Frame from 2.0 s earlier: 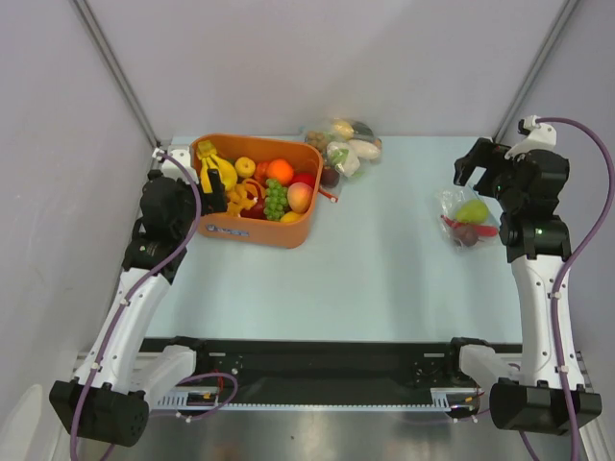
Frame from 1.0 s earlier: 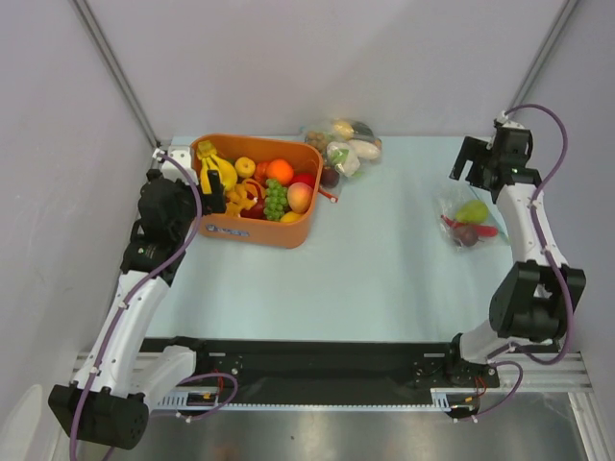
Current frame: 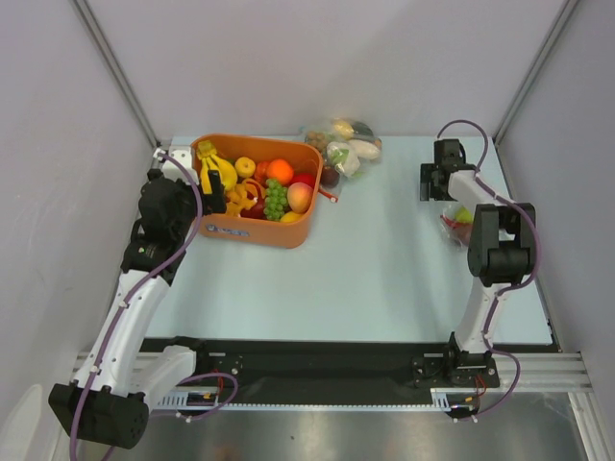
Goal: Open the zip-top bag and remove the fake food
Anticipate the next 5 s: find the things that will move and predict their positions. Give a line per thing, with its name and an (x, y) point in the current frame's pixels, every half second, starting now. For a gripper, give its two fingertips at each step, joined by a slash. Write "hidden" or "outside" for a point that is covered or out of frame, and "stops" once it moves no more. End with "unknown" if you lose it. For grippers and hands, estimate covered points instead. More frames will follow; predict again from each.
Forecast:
clear zip-top bag with blue seal: (471, 218) (467, 217) (370, 190) (344, 200) (341, 211) (340, 220) (341, 225) (341, 240) (345, 268) (350, 275) (347, 262)
red chili pepper: (471, 228) (468, 226) (369, 207) (345, 222) (349, 239) (349, 251) (353, 256) (345, 267) (341, 290) (343, 296) (342, 279)
green pear: (471, 213) (465, 214) (366, 191) (342, 206) (339, 221) (337, 231) (336, 237) (336, 250) (343, 273) (346, 278) (347, 265)
dark purple round fruit: (465, 234) (461, 231) (376, 217) (356, 232) (362, 245) (364, 254) (363, 255) (356, 259) (352, 275) (353, 281) (350, 266)
robot's left gripper: (184, 185)/(221, 185) (184, 185)/(221, 186) (202, 184)/(237, 189) (267, 191)/(290, 214) (279, 183)/(299, 212) (307, 194)/(313, 218) (311, 215)/(311, 215) (324, 242)/(324, 242) (337, 255)/(337, 255) (341, 260)/(341, 260) (336, 245)/(340, 264)
robot's right gripper: (431, 198)/(456, 198) (445, 197)/(445, 197) (387, 180)/(387, 180) (352, 186)/(352, 186) (356, 192)/(356, 192) (352, 212)/(352, 212) (363, 207)/(363, 206) (363, 220)/(371, 206) (352, 237)/(360, 218) (344, 244)/(349, 231) (351, 243)/(351, 243)

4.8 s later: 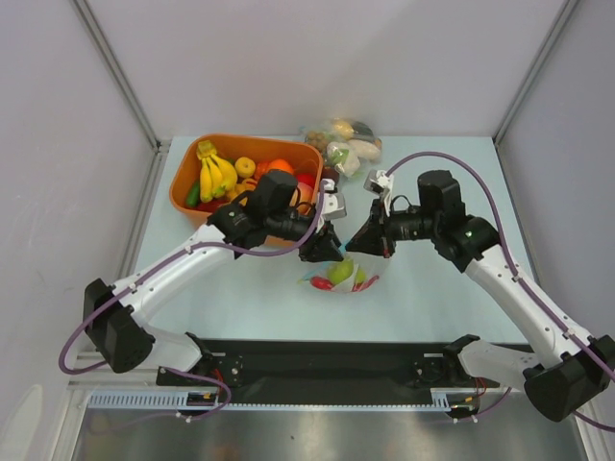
clear zip-top bag with blue seal: (344, 269) (352, 247) (355, 240) (357, 241) (361, 262) (356, 284) (353, 299) (353, 293) (354, 288) (355, 289) (353, 294)
red chili pepper: (341, 286) (344, 266) (349, 257) (351, 256) (344, 270) (335, 290) (330, 304) (332, 298) (332, 291) (332, 293) (331, 298)
green pear: (345, 273) (351, 251) (358, 242) (363, 242) (366, 261) (360, 287) (355, 306) (356, 305) (357, 300) (356, 300) (353, 304)
dark purple round fruit: (350, 273) (350, 253) (351, 245) (349, 246) (337, 265) (328, 284) (320, 298) (319, 296) (320, 287) (318, 287) (315, 292)
robot's left gripper: (343, 250)/(344, 259) (323, 245)/(331, 268) (314, 241)/(326, 261) (321, 254)/(321, 254) (329, 261)/(329, 261) (324, 283)/(324, 283) (323, 282)/(324, 282) (319, 263)/(325, 283) (321, 257)/(328, 273) (329, 273)/(329, 273) (331, 278)/(331, 278)
robot's right gripper: (346, 247)/(346, 247) (362, 220)/(362, 220) (370, 213)/(370, 213) (371, 218)/(371, 218) (371, 233)/(381, 219) (346, 262)/(354, 245) (338, 287)/(343, 278) (347, 279)/(347, 279) (345, 276)/(345, 276) (347, 277)/(349, 273) (335, 267)/(336, 262)

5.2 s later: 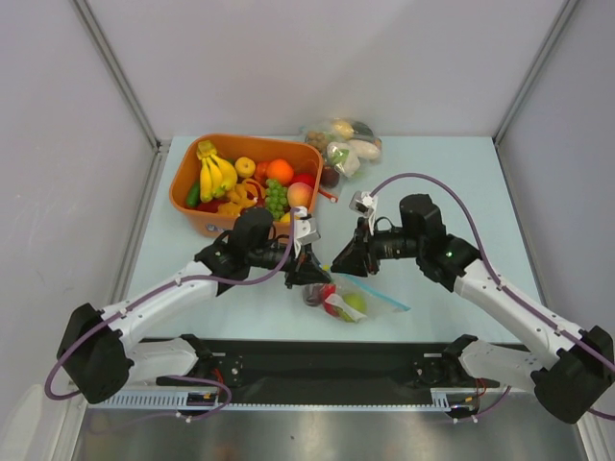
clear zip-top bag with blue seal: (352, 297) (350, 299) (349, 297) (350, 300) (350, 304) (349, 304) (346, 302) (339, 292) (333, 280) (326, 273) (317, 272)
red chili pepper: (330, 301) (328, 303) (328, 304) (329, 307) (331, 308) (330, 307) (326, 303) (322, 292) (317, 281) (310, 276) (302, 274)
green pear: (352, 306) (350, 309) (349, 307) (351, 311) (352, 313) (351, 312) (346, 310) (341, 303) (338, 295) (335, 288) (327, 285)
dark purple round fruit: (313, 295) (311, 298) (310, 301) (312, 300) (313, 300) (313, 298) (311, 291) (307, 282) (304, 273) (302, 269) (295, 268)
robot's left gripper: (331, 279)/(331, 279) (330, 283)/(330, 283) (329, 285)/(329, 285) (331, 286)/(331, 286) (331, 287)/(331, 287) (332, 286)/(332, 286) (330, 280)/(330, 280) (325, 269)/(325, 269) (304, 251)/(304, 251) (292, 244)/(292, 244) (280, 244)/(280, 244)
robot's right gripper: (331, 268)/(332, 264) (326, 271)/(327, 267) (323, 271)/(324, 267) (321, 273)/(322, 269) (323, 275)/(323, 273) (325, 275)/(325, 274) (333, 273)/(333, 272) (339, 270)/(339, 269) (347, 272)/(348, 271) (351, 275)/(352, 274) (355, 276)/(356, 275)

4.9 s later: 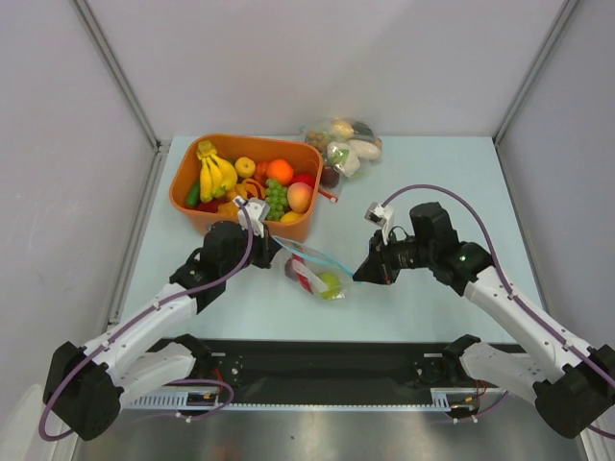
clear zip-top bag with blue seal: (316, 271) (319, 275) (333, 282) (335, 283) (341, 280) (344, 284) (343, 285) (343, 282) (364, 274) (359, 280) (358, 281)
red chili pepper: (302, 274) (304, 275) (315, 281) (317, 282) (323, 281) (326, 284) (326, 285) (327, 285) (349, 272) (348, 278) (346, 276)
green pear: (328, 285) (327, 285) (339, 292) (341, 293) (344, 294) (346, 296) (346, 297) (347, 298) (369, 288) stops
dark purple round fruit: (294, 268) (296, 268) (306, 278) (307, 279) (314, 277) (318, 277) (319, 278) (321, 277) (346, 268) (354, 266) (354, 267)
robot's left gripper: (279, 243)/(279, 243) (290, 251)/(290, 251) (300, 260)/(300, 260) (301, 262)/(301, 262) (295, 252)/(306, 260) (319, 256)/(331, 259) (323, 264)/(335, 266) (326, 264)/(327, 264) (351, 264)/(351, 264) (327, 280)/(327, 280) (319, 267)/(332, 273)
robot's right gripper: (354, 276)/(355, 275) (353, 277)/(357, 271) (335, 270)/(342, 259) (331, 269)/(339, 258) (340, 261)/(340, 261) (340, 263)/(340, 263) (337, 266)/(337, 266) (340, 261)/(340, 261) (388, 238)/(388, 238) (369, 253)/(369, 253) (358, 261)/(358, 261)

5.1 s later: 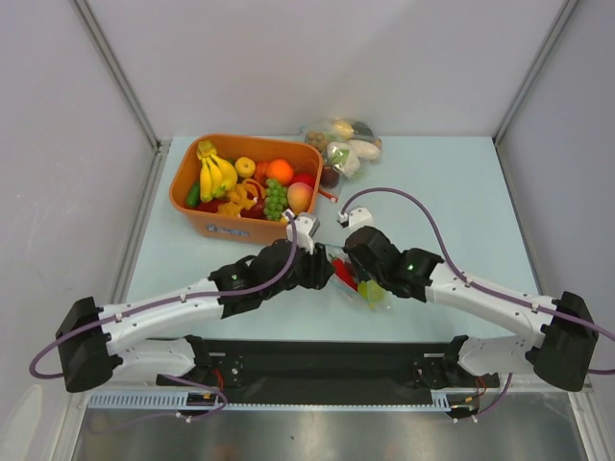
clear zip-top bag with blue seal: (358, 281) (360, 285) (357, 286) (351, 292) (347, 297) (342, 303) (354, 292) (356, 290) (359, 287) stops
red chili pepper: (346, 276) (348, 279) (348, 281) (343, 281) (340, 285) (335, 290) (345, 295) (343, 288) (336, 257) (300, 169) (285, 161)
green pear: (371, 291) (370, 292) (368, 292) (364, 293) (360, 299) (355, 306) (366, 300) stops
dark purple round fruit: (354, 267) (355, 269) (356, 269) (354, 271) (352, 275) (349, 279) (361, 279) stops
robot's left gripper: (320, 263)/(334, 268) (333, 264)/(348, 268) (331, 270)/(347, 274) (324, 275)/(341, 276) (320, 274)/(340, 275) (328, 272)/(334, 272) (333, 271)/(339, 272) (330, 268)/(335, 270) (321, 242)/(327, 244) (275, 138)/(283, 139) (258, 140)/(265, 138)
robot's right gripper: (358, 261)/(358, 261) (352, 264)/(352, 264) (348, 264)/(348, 264) (340, 266)/(340, 266) (334, 276)/(334, 276) (329, 285)/(329, 285) (345, 273)/(345, 273) (353, 268)/(353, 268) stops

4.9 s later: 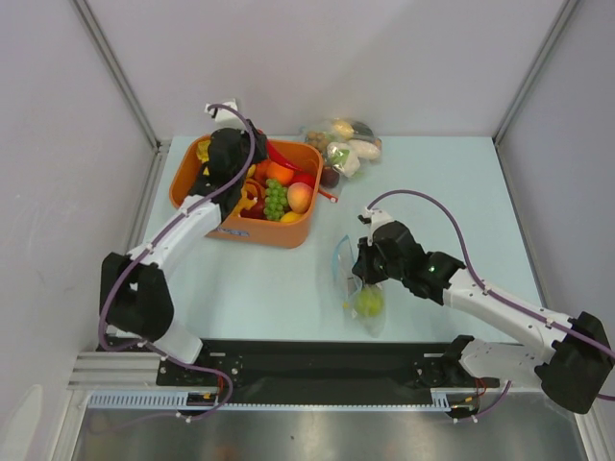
clear zip-top bag with blue seal: (360, 287) (360, 287) (360, 289) (360, 289) (365, 288) (368, 288) (373, 286) (374, 289) (375, 292) (380, 291) (381, 289)
red chili pepper: (283, 161) (296, 162) stops
green pear: (368, 302) (368, 302) (369, 302) (370, 302) (371, 303) (372, 301) (379, 298) (380, 296) stops
dark purple round fruit: (364, 280) (364, 280) (364, 281) (364, 281) (364, 282) (364, 281) (369, 274) (371, 272) (371, 271) stops
robot's left gripper: (256, 138)/(263, 136) (273, 142)/(279, 141) (270, 148)/(296, 143) (261, 156)/(286, 153) (344, 223)/(351, 227) (354, 256)/(360, 260) (358, 267)/(363, 270) (360, 286)/(365, 289) (363, 287)/(370, 291) (366, 287)/(378, 296) (367, 284)/(382, 295)
robot's right gripper: (354, 269)/(354, 269) (354, 270)/(354, 270) (352, 271)/(352, 271) (353, 272)/(353, 272) (359, 270)/(359, 270) (364, 268)/(364, 268) (370, 263)/(370, 263) (377, 258)/(397, 257) (388, 283)/(407, 288) (386, 286)/(394, 289) (389, 284)/(389, 284)

